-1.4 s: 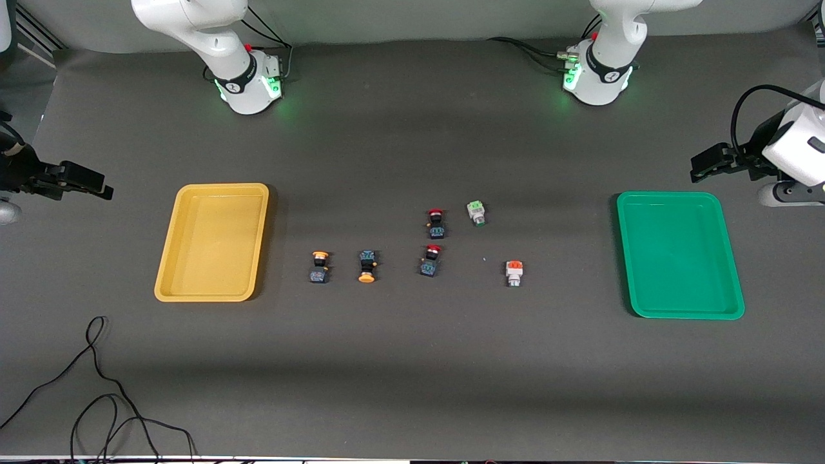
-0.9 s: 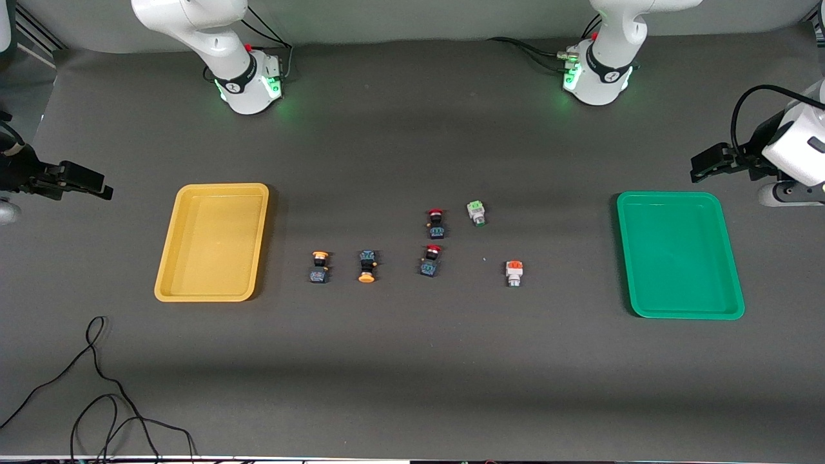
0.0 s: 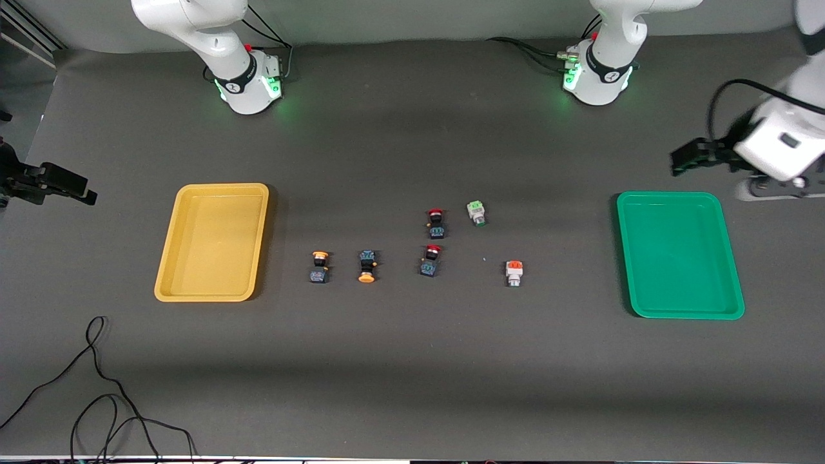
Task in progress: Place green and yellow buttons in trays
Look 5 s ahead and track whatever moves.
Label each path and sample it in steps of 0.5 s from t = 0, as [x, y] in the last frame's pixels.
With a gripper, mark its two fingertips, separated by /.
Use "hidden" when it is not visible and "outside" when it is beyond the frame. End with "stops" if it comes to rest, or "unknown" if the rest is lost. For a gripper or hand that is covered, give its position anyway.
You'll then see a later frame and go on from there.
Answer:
white button with green top: [476, 213] [476, 213] [476, 213] [476, 213] [476, 213] hidden hidden hidden hidden hidden [687, 205]
black button with yellow cap: [320, 267] [320, 267] [320, 267] [320, 267] [320, 267] [320, 267] [320, 267] [320, 267] [320, 267] [321, 268] [299, 266]
robot's left gripper: [676, 172]/[729, 168] [561, 155]/[609, 146] [478, 133]/[523, 121] [467, 156]/[507, 144] [460, 189]/[494, 178] [461, 204]/[492, 194] [460, 212]/[490, 202] [464, 213]/[483, 206] [467, 209]/[481, 205] [524, 174]/[542, 168] [672, 196]/[692, 195]
robot's right gripper: [46, 200]/[93, 201] [51, 196]/[98, 196] [57, 196]/[104, 196] [57, 195]/[104, 196] [59, 193]/[106, 193] [119, 198]/[166, 199] [234, 240]/[273, 242] [284, 263]/[319, 265] [299, 272]/[329, 274] [310, 273]/[327, 274] [289, 272]/[304, 273]

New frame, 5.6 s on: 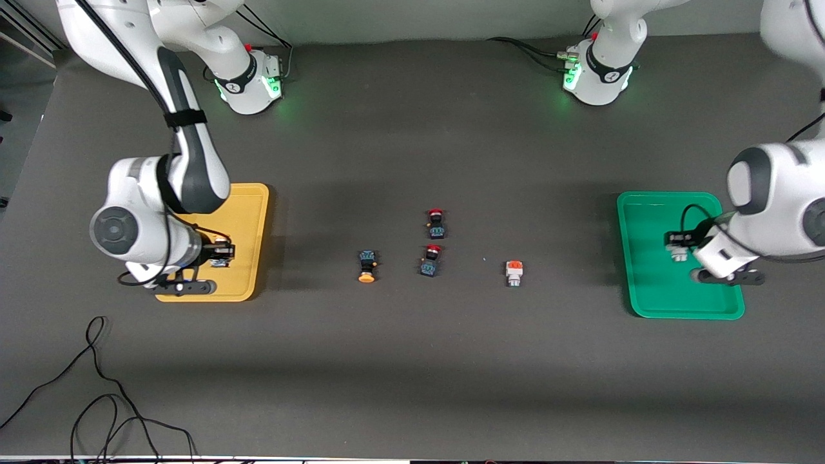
white button with green top: [678, 249] [662, 263] stops
white button with orange top: [514, 272] [514, 272] [514, 272] [514, 272] [514, 272] hidden hidden hidden hidden [641, 235] [736, 238]
black button with yellow cap: [220, 253] [236, 254] [237, 254] hidden [237, 254] stops
black button with yellow cap: [367, 266] [367, 266] [367, 266] [367, 266] [367, 266] [362, 268] [357, 270] [309, 266] [226, 258] [199, 254] [196, 253]
robot's left gripper: [668, 242]/[684, 242] [654, 257]/[670, 258] [656, 261]/[692, 261] [673, 250]/[717, 253] [550, 239]/[591, 249] [506, 250]/[543, 259] [497, 267]/[530, 274] [503, 269]/[521, 273] [516, 263]/[533, 266] [618, 225]/[638, 228] [726, 233]/[744, 233]
robot's right gripper: [213, 256]/[229, 256] [227, 257]/[242, 257] [206, 248]/[242, 248] [267, 245]/[304, 250] [332, 258]/[366, 263] [348, 263]/[380, 268] [357, 267]/[373, 270] [309, 263]/[326, 266] [213, 256]/[231, 255] [191, 257]/[207, 255] [187, 254]/[204, 252]

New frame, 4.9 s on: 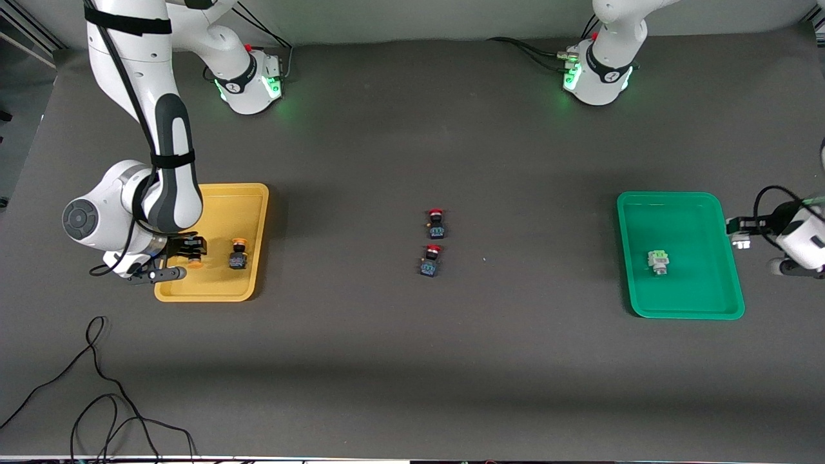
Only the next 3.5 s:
white button with orange top: [740, 237] [703, 250] [697, 250] stops
robot's left gripper: [730, 230]/[749, 230] [694, 246]/[709, 246] [693, 253]/[724, 252] [733, 227]/[779, 227] [742, 188]/[799, 188] [723, 184]/[782, 186] [695, 184]/[752, 188] [699, 184]/[756, 188]
robot's right gripper: [187, 254]/[203, 252] [176, 256]/[209, 252] [102, 239]/[140, 238] [9, 192]/[59, 191] [22, 196]/[73, 195] [27, 198]/[78, 197] [19, 196]/[68, 197] [16, 185]/[63, 183]

